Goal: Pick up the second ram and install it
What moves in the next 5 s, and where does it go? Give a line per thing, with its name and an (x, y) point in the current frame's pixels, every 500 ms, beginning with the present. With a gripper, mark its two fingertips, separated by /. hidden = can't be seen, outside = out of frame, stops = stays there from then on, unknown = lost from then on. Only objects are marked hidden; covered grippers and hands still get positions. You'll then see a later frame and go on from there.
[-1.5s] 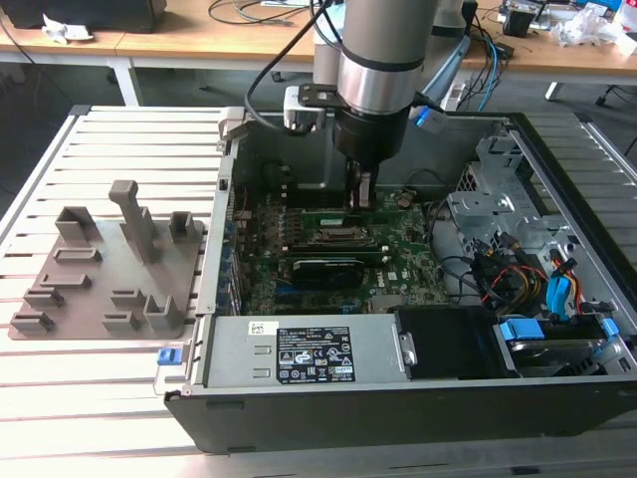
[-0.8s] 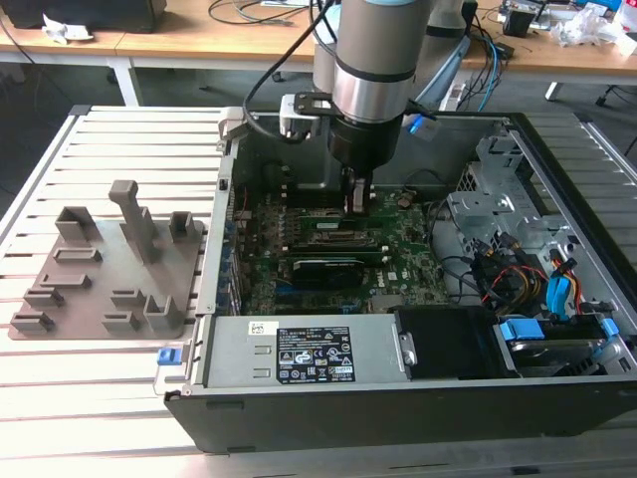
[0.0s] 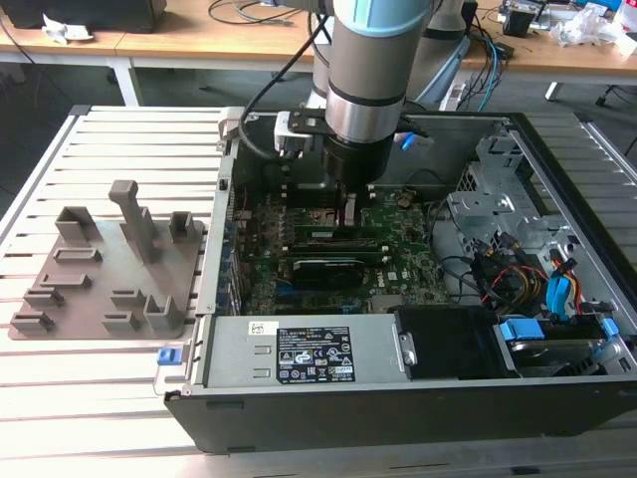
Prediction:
green RAM stick: (339, 234) (339, 236) (338, 239) (338, 241) (337, 243) stops
robot gripper: (342, 237)/(342, 232) (342, 239)/(342, 234) (342, 242)/(342, 237) (342, 244)/(342, 239) (341, 246)/(341, 241) (340, 248)/(340, 243) (339, 249)/(339, 244) (339, 250)/(339, 245) (340, 250)/(340, 244) (340, 248)/(340, 242) (340, 244)/(340, 237)

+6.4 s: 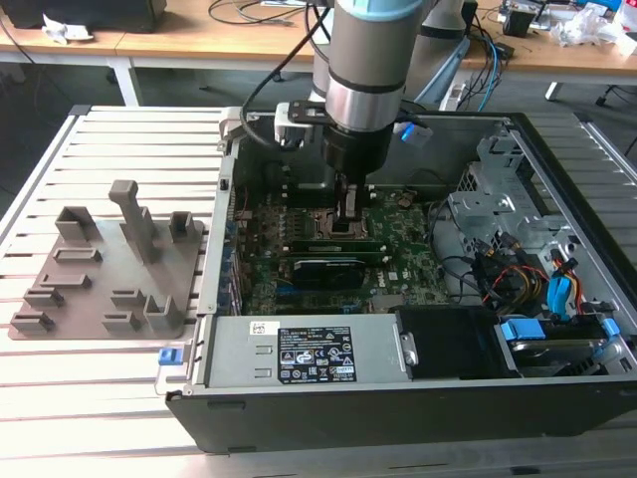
robot gripper: (340, 231)/(340, 224) (341, 226)/(341, 220) (341, 225)/(341, 221) (366, 230)/(366, 226) (379, 240)/(379, 236) (375, 241)/(375, 237) (362, 239)/(362, 235) (332, 240)/(332, 236) (300, 244)/(300, 240) (301, 245)/(301, 241) (318, 244)/(318, 240)

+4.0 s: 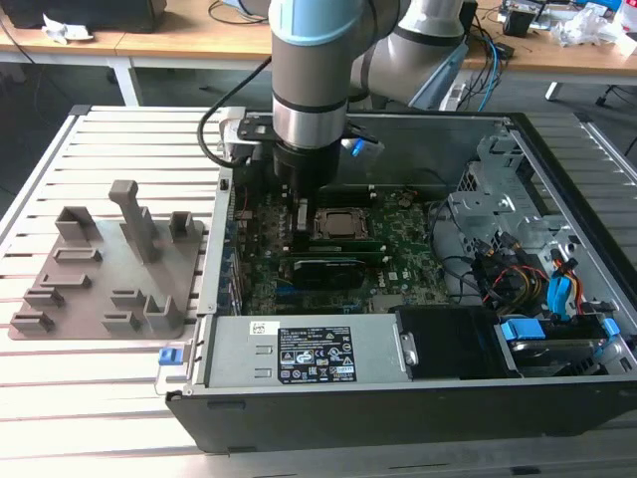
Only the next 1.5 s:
robot gripper: (300, 244)/(300, 240) (301, 245)/(301, 241) (318, 244)/(318, 240) (346, 242)/(346, 238)

